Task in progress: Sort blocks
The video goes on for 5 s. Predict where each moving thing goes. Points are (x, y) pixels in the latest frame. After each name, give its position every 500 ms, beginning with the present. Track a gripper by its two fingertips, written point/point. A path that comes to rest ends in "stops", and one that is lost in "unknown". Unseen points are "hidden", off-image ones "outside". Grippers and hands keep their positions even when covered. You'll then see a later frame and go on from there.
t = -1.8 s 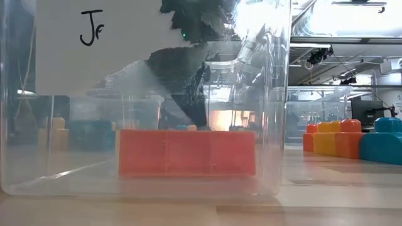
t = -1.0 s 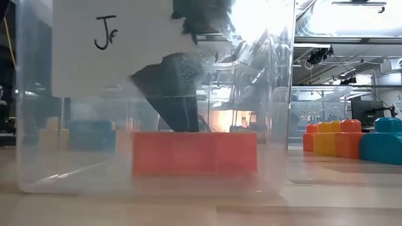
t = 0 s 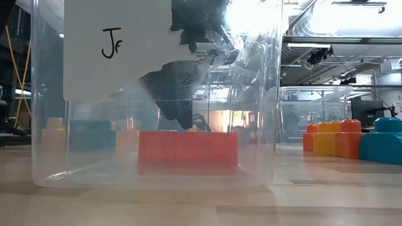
long red-orange block: (188, 148) (188, 148) (188, 93) (179, 0) hidden (132, 135) (132, 139) stops
orange block: (352, 141) (352, 141) (352, 141) (352, 141) (352, 141) (352, 141) (352, 141) (352, 141) (352, 141) (353, 141) (361, 94)
robot's left gripper: (188, 118)/(176, 108) (185, 146)/(173, 146) (180, 119)/(177, 112) (155, 8)/(155, 2) (124, 73)/(130, 72) (140, 63)/(148, 53) outside outside outside outside outside
robot's right gripper: outside outside outside outside outside outside (356, 50)/(360, 56) (387, 93)/(374, 103) (386, 131)/(369, 135) (384, 155)/(367, 156) (377, 120)/(372, 125)

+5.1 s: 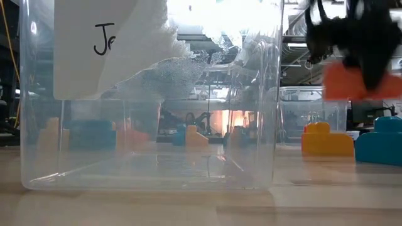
orange block: (362, 83) (277, 95) (191, 106) (122, 117) (122, 125) stops
robot's right gripper: (367, 91)/(362, 99) (202, 22)/(206, 29) (146, 51)/(152, 56) (131, 54)/(144, 67) (194, 39)/(202, 51) (246, 25)/(257, 33) (302, 93)/(331, 98) (297, 128)/(325, 131) (293, 135)/(318, 136) (298, 136)/(315, 137) (304, 138)/(314, 138)

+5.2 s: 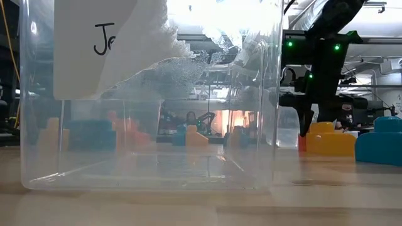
small sloped orange block: (308, 139) (302, 140) (297, 141) (297, 141) (297, 141) (297, 141) (299, 141) (308, 141) (317, 140) stops
rounded yellow block: (330, 141) (333, 141) (335, 141) (335, 141) (335, 141) (335, 141) (337, 141) (350, 140) (361, 140) stops
robot's right gripper: (304, 137)/(314, 138) (304, 137)/(315, 137) (301, 128)/(303, 128) (294, 124)/(296, 124) (268, 123)/(283, 128) (274, 132)/(274, 133) (277, 135)/(277, 135) (299, 141)/(299, 141) (323, 140)/(323, 140) (310, 125)/(314, 126) (302, 125)/(331, 131)

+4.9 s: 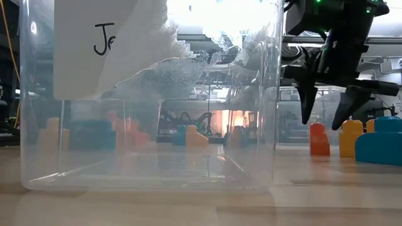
clear plastic bin with paper label: (150, 92) (150, 92) (146, 92) (131, 93) stops
orange block: (122, 125) (122, 125) (122, 125) (122, 125) (122, 125) (122, 125) (122, 128) (122, 131) stops
small sloped orange block: (319, 140) (320, 140) (323, 143) hidden hidden (143, 85) (143, 101) (144, 117) (144, 133) stops
rounded yellow block: (362, 140) (370, 140) (376, 141) stops
robot's left gripper: outside outside outside outside outside outside outside outside outside (105, 16)/outside (103, 73)/(79, 67)
robot's right gripper: (303, 125)/(331, 130) (306, 153)/(337, 155) (313, 150)/(327, 150) (211, 51)/(220, 56) (157, 58)/(163, 66) (133, 73)/(142, 85) (158, 43)/(172, 58) (226, 69)/(236, 75) (307, 15)/(318, 42) (284, 13)/(294, 40) (276, 25)/(285, 51)

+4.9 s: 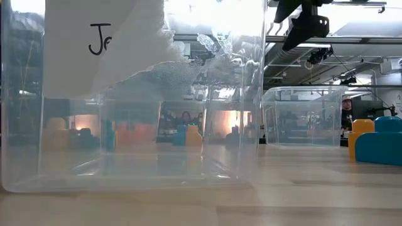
large blue four-stud block: (92, 136) (92, 136) (92, 136) (92, 136) (94, 136) hidden hidden (143, 121) (141, 127) (139, 131) (139, 132)
robot's left gripper: (99, 62)/(76, 53) (115, 98)/(94, 93) (105, 123)/(84, 125) (100, 133)/(78, 134) (97, 129)/(90, 129) (153, 44)/(153, 42) outside outside outside outside outside
robot's right gripper: (276, 24)/(284, 50) (276, 24)/(285, 51) (275, 26)/(284, 51) (274, 26)/(283, 51) (272, 27)/(282, 52) (271, 13)/(279, 37) (268, 16)/(277, 37) (269, 16)/(276, 40) (377, 41)/(398, 70) (393, 138)/outside (380, 170)/outside

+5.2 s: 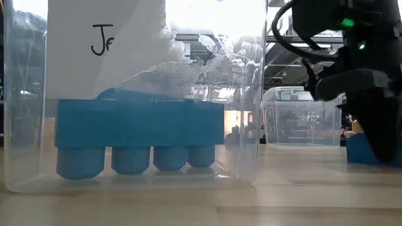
rounded blue block: (378, 145) hidden hidden hidden hidden (116, 139) stops
small blue block: (239, 137) (239, 137) (239, 137) (239, 137) (239, 137) (243, 137) (251, 137) (255, 137) hidden hidden hidden
robot's left gripper: outside outside outside outside outside outside outside outside outside outside (179, 17)/(186, 2)
robot's right gripper: (385, 162)/(400, 160) (236, 35)/(243, 44) outside/(195, 13) (208, 21)/(216, 33) (220, 95)/(228, 98) (231, 129)/(234, 129) (236, 132)/(238, 132) (251, 126)/(250, 127) (257, 147)/(254, 144) (225, 99)/(227, 99) outside/(220, 5)

